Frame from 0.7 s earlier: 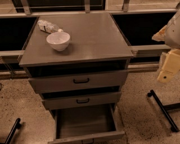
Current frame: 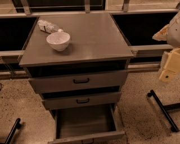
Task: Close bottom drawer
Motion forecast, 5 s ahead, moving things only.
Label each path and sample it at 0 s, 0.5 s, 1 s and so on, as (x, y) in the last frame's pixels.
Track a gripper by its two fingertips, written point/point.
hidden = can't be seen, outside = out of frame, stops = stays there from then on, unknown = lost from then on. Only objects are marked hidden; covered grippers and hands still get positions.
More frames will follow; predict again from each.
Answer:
white robot gripper with yellow fingers: (153, 38)/(160, 84) (142, 62)/(145, 103) (130, 87)/(130, 122) (129, 87)/(129, 123) (116, 98)/(114, 132) (105, 109)/(101, 140) (103, 112)/(99, 141) (100, 115)/(98, 143) (99, 118)/(98, 143) (100, 120)/(100, 143) (104, 127)/(104, 143)

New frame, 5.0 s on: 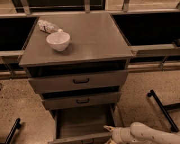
grey bottom drawer with black handle: (85, 125) (85, 125) (85, 125) (85, 125) (85, 125) (85, 124) (85, 122) (84, 120) (84, 120) (84, 119) (84, 117)
white robot gripper with yellow fingers: (104, 127)/(104, 143) (104, 134)/(104, 139) (105, 138)/(105, 140) (105, 141)/(105, 143) (103, 143)/(103, 143) (101, 141)/(101, 143) (100, 137)/(100, 138) (99, 133)/(99, 134) (99, 132)/(99, 133) (97, 128)/(97, 129) (97, 124)/(97, 126)

